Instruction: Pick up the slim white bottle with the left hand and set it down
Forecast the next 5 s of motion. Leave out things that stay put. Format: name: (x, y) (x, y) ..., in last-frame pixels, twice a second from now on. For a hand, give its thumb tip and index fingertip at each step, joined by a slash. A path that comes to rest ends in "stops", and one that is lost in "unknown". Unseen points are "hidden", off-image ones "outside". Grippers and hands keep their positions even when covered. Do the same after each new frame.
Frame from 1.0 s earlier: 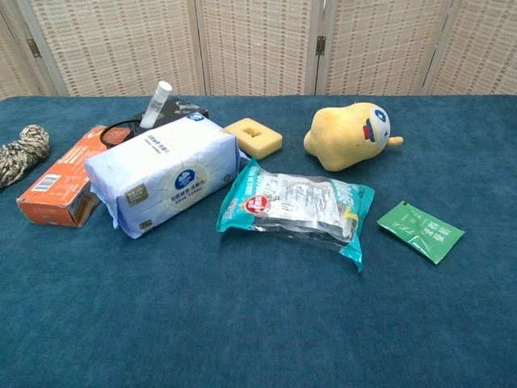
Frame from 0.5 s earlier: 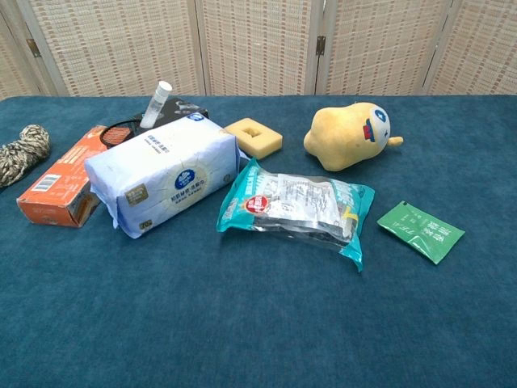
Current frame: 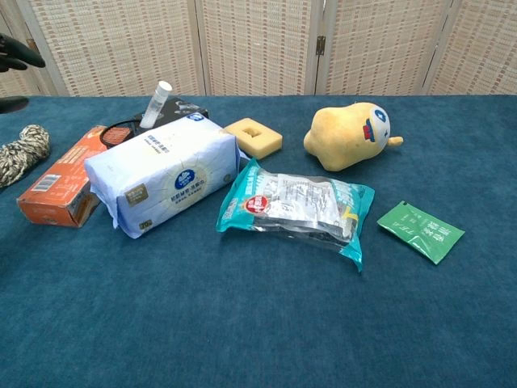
slim translucent bottle with white cap: (148, 122) (148, 122) (148, 122) (148, 122) (148, 122) (148, 122) (140, 112) (100, 79) (55, 55) (76, 56) (104, 52)
left five-fingered robot hand: (27, 101)/(44, 65) (128, 108)/(135, 82) (149, 120)/(152, 100) (155, 124)/(154, 105) (153, 124)/(154, 106) (154, 124)/(154, 106) (146, 112)/(147, 101) (97, 66)/(104, 68) (47, 34)/(57, 38) (66, 34)/(78, 39) (82, 13)/(99, 25)

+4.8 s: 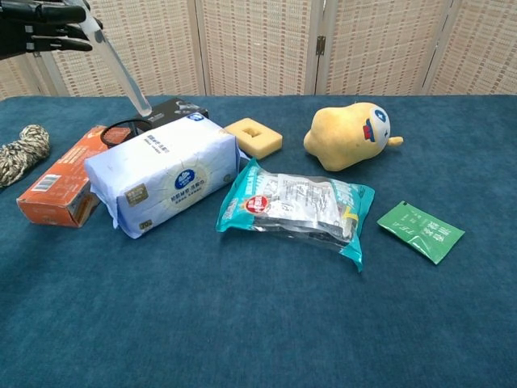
slim translucent bottle with white cap: (107, 53) (99, 49) (93, 45) (76, 53) (82, 48) (76, 50) (81, 55) (92, 62) (109, 82) (120, 102) (104, 113)
left five-fingered robot hand: (85, 15)/(103, 27) (77, 11)/(94, 23) (70, 5)/(87, 16) (67, 32)/(79, 34) (64, 21)/(81, 25) (66, 28)/(79, 31) (75, 35)/(85, 37) (86, 37)/(99, 44) (107, 67)/(117, 72) (125, 98)/(131, 93) (104, 94)/(109, 67)

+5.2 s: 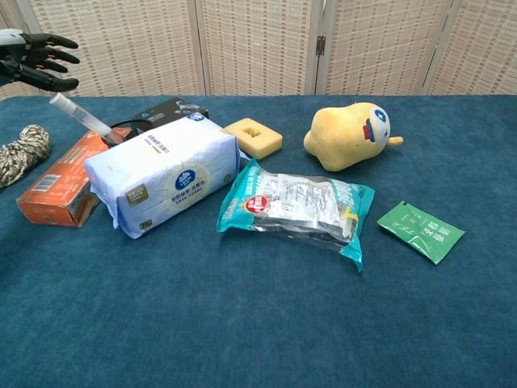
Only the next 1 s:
robot's left hand: (72, 82) outside outside

